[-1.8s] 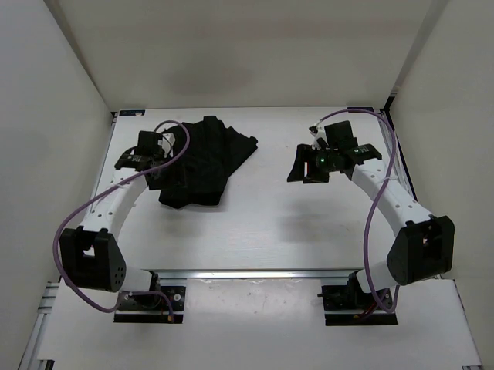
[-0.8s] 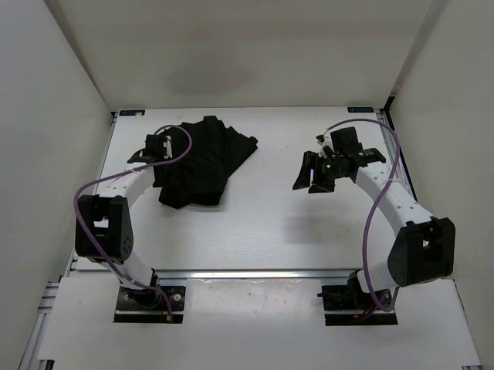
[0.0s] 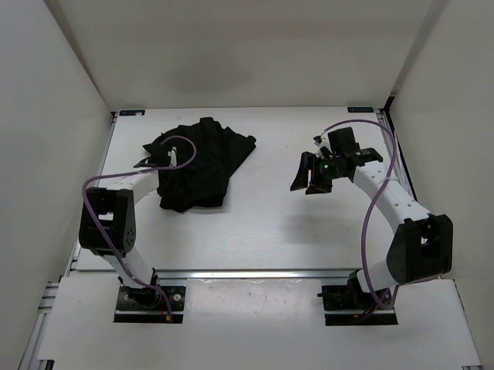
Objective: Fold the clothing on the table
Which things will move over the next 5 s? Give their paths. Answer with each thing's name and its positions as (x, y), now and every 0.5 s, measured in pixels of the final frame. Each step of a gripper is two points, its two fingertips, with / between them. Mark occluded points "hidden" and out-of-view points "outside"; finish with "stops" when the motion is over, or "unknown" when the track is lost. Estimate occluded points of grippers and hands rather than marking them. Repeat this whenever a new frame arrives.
black pleated skirt: (201, 162) (205, 162) (209, 162) (209, 162) (209, 162) (210, 161) (263, 149) (267, 163) (243, 186) (255, 188) (269, 190)
robot's left gripper: (173, 194)/(179, 194) (191, 179)/(191, 179) (189, 168)/(195, 168) (174, 181)/(190, 180) (173, 183)/(185, 181) (183, 184)/(183, 184) (278, 141)/(278, 141) (212, 142)/(212, 142) (200, 214)/(200, 214) (225, 228)/(225, 228) (235, 214)/(235, 214)
robot's right gripper: (291, 188)/(305, 192) (295, 191)/(308, 195) (297, 193)/(310, 197) (296, 194)/(309, 198) (295, 195)/(309, 199) (295, 194)/(308, 199) (303, 196)/(316, 201) (306, 198)/(318, 204) (290, 198)/(301, 203) (267, 198)/(267, 198) (266, 217)/(266, 217)

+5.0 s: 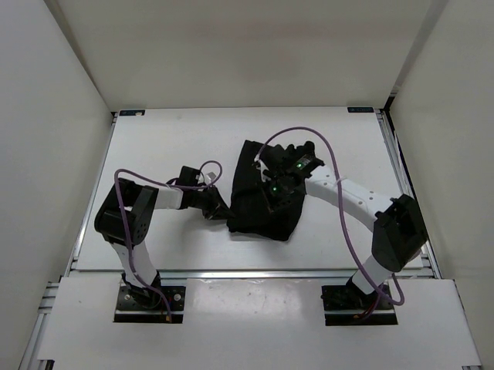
black pleated skirt: (269, 190) (273, 185) (273, 180) (244, 172) (237, 179) (238, 192) (236, 194) (238, 193) (242, 191) (242, 192) (242, 196)
robot's left gripper: (235, 216)/(235, 216) (234, 195)/(234, 195) (227, 183)/(227, 183) (193, 174)/(193, 174) (199, 209)/(199, 209) (204, 231)/(204, 231) (201, 234)/(201, 234) (199, 235)/(199, 235) (198, 223)/(198, 223) (198, 228)/(198, 228) (199, 232)/(199, 232)
robot's right gripper: (266, 215)/(266, 215) (278, 218)/(278, 218) (295, 225)/(295, 225) (319, 225)/(319, 225) (304, 222)/(310, 222) (296, 207)/(304, 209) (290, 203)/(296, 206) (287, 219)/(287, 219) (319, 199)/(319, 199) (294, 216)/(302, 218) (277, 215)/(277, 215)

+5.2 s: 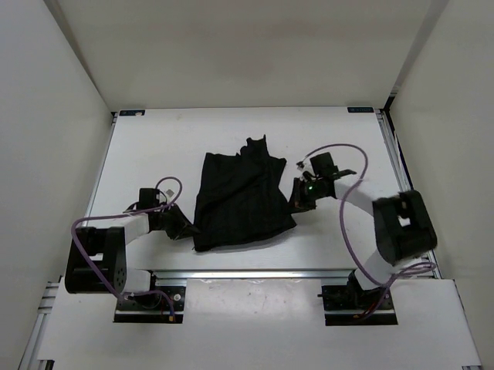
black pleated skirt: (242, 197) (262, 193) (271, 184) (276, 148) (259, 151) (250, 196) (242, 202) (230, 201) (253, 182) (257, 179) (257, 179)
robot's left gripper: (199, 232)/(199, 232) (208, 222)/(208, 222) (219, 218)/(219, 218) (220, 98)/(220, 98) (211, 212)/(211, 211) (214, 233)/(218, 227) (201, 231)/(201, 231) (180, 226)/(180, 226) (205, 204)/(205, 204) (192, 201)/(211, 192) (196, 225)/(210, 217)
robot's right gripper: (285, 211)/(285, 211) (306, 215)/(306, 215) (306, 199)/(306, 199) (328, 108)/(328, 108) (325, 204)/(331, 205) (311, 215)/(317, 217) (280, 205)/(282, 205) (272, 203)/(274, 203) (278, 200)/(286, 200) (310, 216)/(320, 218) (313, 213)/(321, 216)

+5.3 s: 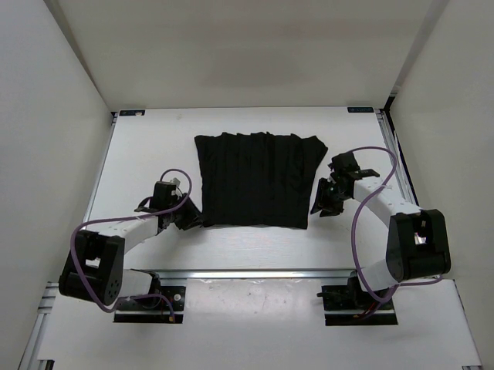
black pleated skirt: (257, 179) (257, 179) (258, 178) (264, 186) (270, 156) (272, 147) (269, 180) (267, 200) (265, 184) (263, 187) (272, 198)
robot's left gripper: (202, 221)/(206, 219) (206, 220)/(206, 220) (207, 221)/(207, 221) (202, 216)/(202, 216) (212, 195)/(212, 195) (201, 127)/(201, 127) (216, 179)/(216, 179) (215, 218)/(215, 217) (204, 208)/(205, 208) (203, 197)/(203, 197) (190, 190)/(190, 189)
robot's right gripper: (312, 212)/(320, 214) (311, 217)/(319, 220) (300, 215)/(300, 215) (311, 219)/(311, 219) (317, 184)/(317, 184) (333, 121)/(333, 121) (339, 182)/(339, 182) (329, 214)/(329, 214) (319, 200)/(319, 200) (324, 201)/(324, 201) (335, 195)/(335, 195)

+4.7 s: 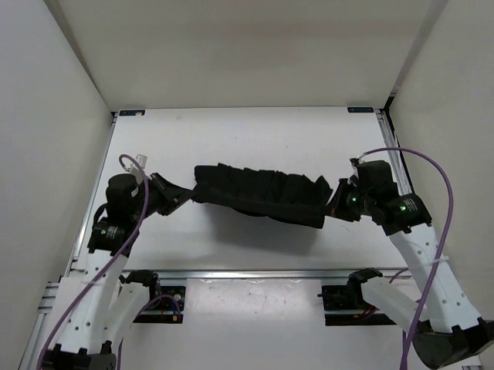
black pleated skirt: (262, 193) (278, 201) (277, 200) (276, 198) (276, 198) (276, 197) (276, 197) (272, 198) (265, 199) (256, 200) (247, 196)
robot's left gripper: (193, 192)/(193, 191) (189, 189)/(189, 189) (201, 197)/(201, 196) (202, 200)/(202, 200) (219, 186)/(227, 185) (236, 175)/(242, 176) (240, 171)/(246, 174) (246, 180)/(248, 182) (237, 184)/(237, 184) (208, 197)/(208, 197) (200, 198)/(200, 198)
robot's right gripper: (324, 211)/(324, 211) (335, 190)/(335, 190) (322, 178)/(322, 178) (312, 146)/(325, 148) (317, 177)/(330, 179) (321, 184)/(334, 186) (321, 190)/(334, 191) (324, 193)/(338, 194) (326, 180)/(339, 183) (302, 181)/(313, 179) (290, 162)/(299, 157)

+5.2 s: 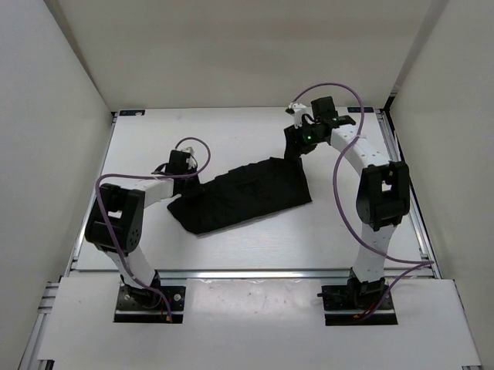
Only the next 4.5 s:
black pleated skirt: (244, 195) (245, 194) (245, 193) (245, 193) (244, 182) (245, 174) (251, 199) (254, 209) stops
robot's left gripper: (202, 192)/(202, 192) (203, 188)/(203, 188) (203, 188)/(203, 188) (203, 188)/(203, 188) (202, 182)/(202, 182) (205, 166)/(205, 166) (204, 184)/(204, 184) (201, 197)/(201, 197) (204, 197)/(204, 197) (187, 176)/(194, 172)
robot's right gripper: (285, 157)/(293, 152) (282, 164)/(288, 160) (286, 165)/(292, 163) (282, 166)/(287, 164) (291, 162)/(291, 162) (308, 167)/(308, 167) (301, 214)/(301, 214) (311, 203)/(311, 203) (308, 192)/(308, 192) (312, 174)/(325, 175)

